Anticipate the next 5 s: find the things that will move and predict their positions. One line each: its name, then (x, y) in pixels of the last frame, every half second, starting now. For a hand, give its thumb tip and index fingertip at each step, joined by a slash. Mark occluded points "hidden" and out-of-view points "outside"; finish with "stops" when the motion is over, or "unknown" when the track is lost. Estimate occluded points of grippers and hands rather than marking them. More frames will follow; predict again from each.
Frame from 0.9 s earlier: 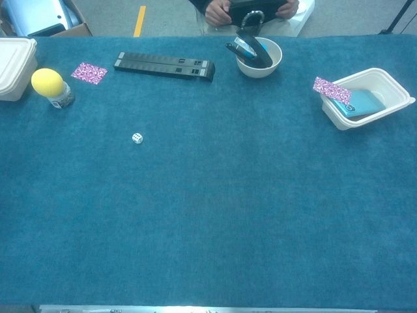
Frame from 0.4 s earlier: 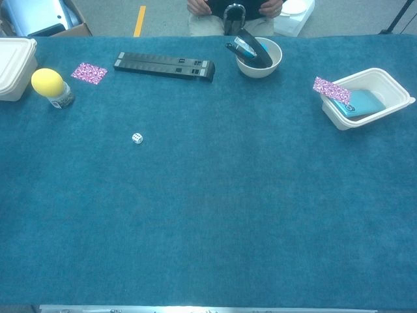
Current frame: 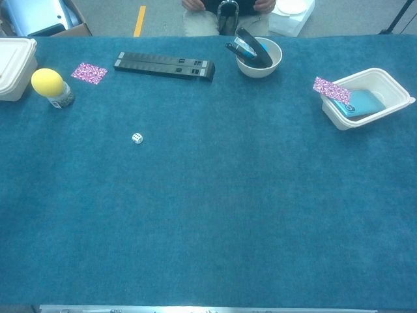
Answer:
small white die: (137, 138) (137, 138) (137, 138) (137, 138) (137, 138) (137, 138) (132, 136) (130, 135) (130, 135) (129, 135) (123, 134)
silver robot hand: outside (61, 152)/(87, 110) (90, 175)/(119, 145) (109, 177)/(131, 146) (125, 173)/(143, 145) (127, 169)/(142, 142) (123, 159)/(138, 133) (119, 155)/(134, 129) (129, 161)/(143, 135) (123, 160)/(136, 135) (109, 153)/(122, 125)
human hand on the left: (199, 0)/(205, 9) (197, 0)/(204, 4) outside outside outside outside outside (201, 1)/(207, 7) (195, 5)/(203, 13) (182, 4)/(192, 14) (184, 4)/(194, 14)
human hand on the right: (256, 3)/(254, 8) (255, 0)/(252, 2) outside outside outside outside outside (261, 2)/(257, 7) (263, 12)/(255, 20) (246, 21)/(239, 27) (245, 20)/(239, 26)

